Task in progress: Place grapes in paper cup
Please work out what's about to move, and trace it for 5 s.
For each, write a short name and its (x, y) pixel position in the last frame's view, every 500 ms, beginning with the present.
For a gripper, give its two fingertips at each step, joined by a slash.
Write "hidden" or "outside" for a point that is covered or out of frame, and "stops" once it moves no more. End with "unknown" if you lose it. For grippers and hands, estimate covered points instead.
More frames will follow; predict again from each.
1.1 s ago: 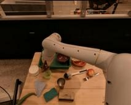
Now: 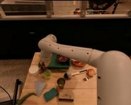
dark red grape bunch: (43, 68) (42, 69) (41, 69) (41, 69) (40, 70) (39, 70) (37, 70) (35, 69) (32, 69) (32, 68) (32, 67)
robot's right gripper: (44, 65)/(43, 64) (44, 66)/(43, 65) (43, 66)/(42, 65) (43, 67)/(41, 66) (42, 67)/(40, 67) (41, 68)/(40, 67) (38, 67)/(37, 67) (35, 67)/(34, 66) (32, 67)/(31, 66) (33, 67)/(28, 65) (37, 68)/(24, 61)

